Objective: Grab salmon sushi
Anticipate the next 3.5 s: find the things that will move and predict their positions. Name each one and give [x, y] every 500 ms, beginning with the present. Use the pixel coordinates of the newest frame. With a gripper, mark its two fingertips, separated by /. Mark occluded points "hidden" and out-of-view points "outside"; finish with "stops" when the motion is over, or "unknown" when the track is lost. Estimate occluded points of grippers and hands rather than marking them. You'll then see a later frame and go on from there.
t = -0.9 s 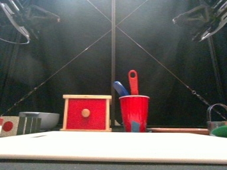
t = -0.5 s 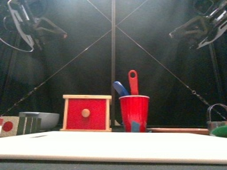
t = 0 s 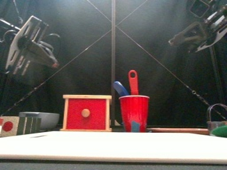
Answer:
left gripper: [56, 67]/[57, 64] [46, 79]/[49, 77] [60, 70]/[63, 68] [71, 70]/[73, 67] [46, 91]/[50, 91] outside outside outside
right gripper: [171, 44]/[169, 42] [173, 61]/[172, 59] [175, 73]/[173, 70] [176, 79]/[174, 76] [178, 82]/[176, 80] [179, 85]/[178, 82] [181, 87]/[179, 85] [181, 88]/[179, 86]

